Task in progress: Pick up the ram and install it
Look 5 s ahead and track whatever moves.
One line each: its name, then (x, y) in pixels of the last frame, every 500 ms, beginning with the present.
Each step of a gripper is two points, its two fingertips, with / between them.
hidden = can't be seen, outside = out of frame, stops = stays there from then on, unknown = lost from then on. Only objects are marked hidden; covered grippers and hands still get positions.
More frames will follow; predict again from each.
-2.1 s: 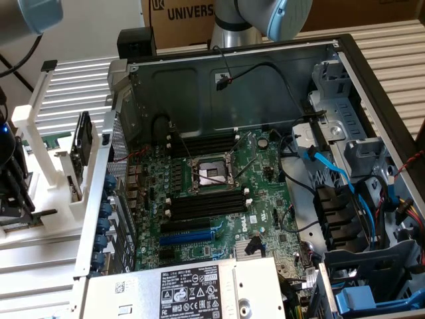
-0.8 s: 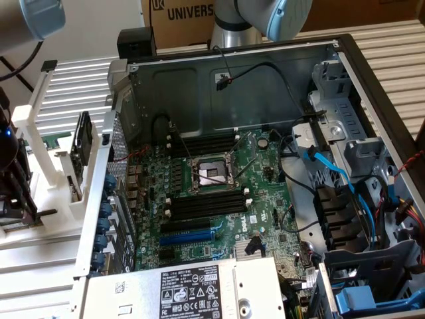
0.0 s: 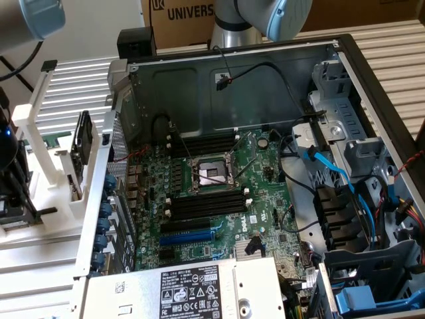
green RAM stick: (20, 217) (16, 212) (13, 206) (9, 200) (6, 194) (5, 186) (4, 179) (2, 171) (1, 163) (1, 150) (1, 136)
black two-finger gripper: (31, 221)/(32, 216) (26, 214)/(27, 210) (20, 208)/(22, 203) (15, 201)/(16, 197) (12, 197)/(13, 193) outside outside outside outside outside outside

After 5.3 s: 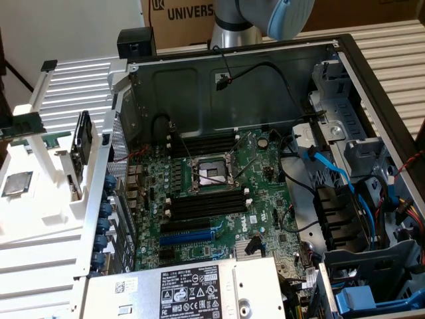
green RAM stick: (1, 128) (2, 122) (5, 115) (11, 110) (19, 106) (28, 104) (39, 102) (50, 100) (60, 98) (72, 96) (84, 95)
black two-finger gripper: (5, 128)/(7, 124) (9, 121)/(11, 117) (17, 113)/(18, 109) (23, 107)/(25, 103) (31, 103)/(32, 99) (41, 101)/(42, 97) (52, 99)/(53, 95) (62, 96)/(63, 92) (71, 95)/(73, 91) (82, 93)/(84, 89) (94, 91)/(95, 87)

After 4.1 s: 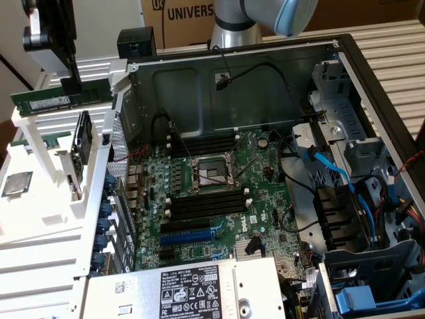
green RAM stick: (62, 98) (74, 96) (86, 94) (98, 93) (111, 91) (123, 89) (131, 89) (139, 88) (148, 88) (160, 87) (173, 89)
black two-finger gripper: (73, 94)/(74, 90) (85, 93)/(86, 89) (96, 91)/(98, 87) (109, 90)/(110, 86) (121, 88)/(122, 84) (134, 87)/(135, 83) (143, 86)/(144, 82) (151, 86)/(151, 82) (159, 86)/(160, 82) (171, 86)/(172, 82) (185, 87)/(185, 83)

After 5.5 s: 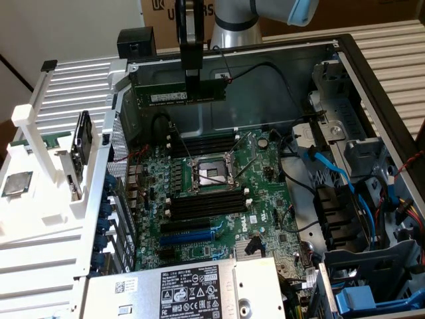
green RAM stick: (181, 93) (182, 96) (184, 99) (187, 105) (195, 108) (200, 110) (200, 110) (200, 110) (201, 110) (203, 110) (203, 114)
black two-finger gripper: (193, 92)/(193, 88) (194, 95)/(194, 91) (196, 98)/(196, 94) (198, 104)/(198, 100) (207, 107)/(207, 103) (212, 110)/(212, 106) (212, 110)/(212, 106) (212, 110)/(212, 106) (213, 111)/(213, 107) (214, 110)/(214, 106) (215, 114)/(215, 110)

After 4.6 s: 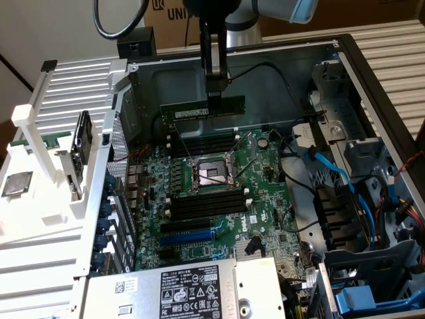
green RAM stick: (203, 110) (204, 115) (204, 121) (204, 127) (205, 132) (205, 136) (205, 140) (205, 145) (205, 151) (206, 158) (206, 164)
black two-finger gripper: (214, 110)/(214, 106) (215, 115)/(215, 111) (215, 121)/(215, 117) (216, 126)/(216, 122) (216, 132)/(216, 128) (216, 135)/(216, 131) (216, 139)/(216, 135) (216, 144)/(216, 140) (216, 150)/(216, 146) (216, 158)/(216, 154) (217, 165)/(217, 161)

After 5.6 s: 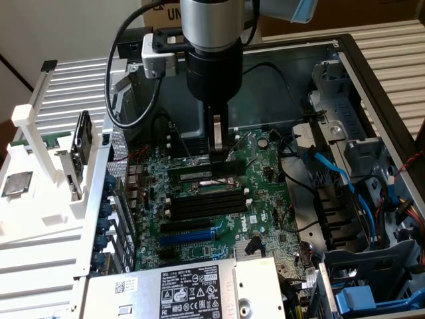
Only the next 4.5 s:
green RAM stick: (207, 172) (207, 175) (207, 180) (208, 186) (208, 189) (209, 190) (209, 191) (209, 192) (208, 194) (208, 195)
black two-finger gripper: (218, 172)/(218, 168) (218, 175)/(218, 171) (219, 180)/(219, 176) (219, 185)/(219, 181) (219, 188)/(219, 184) (220, 190)/(220, 186) (220, 191)/(220, 187) (220, 192)/(220, 188) (219, 194)/(219, 190) (218, 195)/(218, 191)

